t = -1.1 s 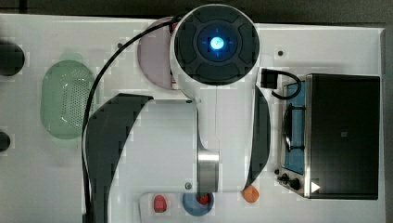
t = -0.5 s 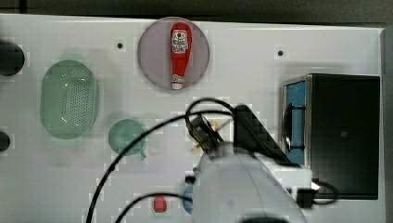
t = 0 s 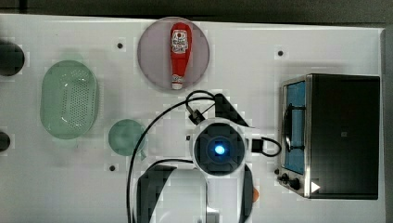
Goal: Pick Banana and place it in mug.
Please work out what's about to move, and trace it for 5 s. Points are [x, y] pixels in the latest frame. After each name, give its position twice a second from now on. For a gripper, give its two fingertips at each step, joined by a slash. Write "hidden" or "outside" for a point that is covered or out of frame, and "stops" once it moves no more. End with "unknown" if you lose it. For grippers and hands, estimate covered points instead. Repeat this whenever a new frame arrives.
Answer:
yellow peeled toy banana: hidden [206, 138] [206, 138] hidden hidden [197, 112] [158, 131] [109, 140] [102, 138] [129, 138] [128, 137]
gripper: [222, 148]/[201, 123] [217, 146]/[199, 125] [216, 150]/[200, 130] [206, 140]/[197, 130] [206, 138]/[200, 131] [206, 119]/[198, 110] [197, 153]/[186, 140] [103, 159]/[94, 150] [105, 150]/[98, 140] [126, 151]/[120, 140] [127, 156]/[114, 132]

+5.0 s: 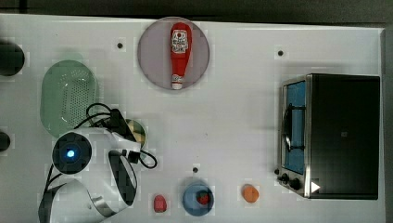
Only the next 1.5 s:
gripper: [127, 155]/[114, 131] [133, 151]/[118, 123] [192, 151]/[171, 113] [261, 158]/[239, 114]

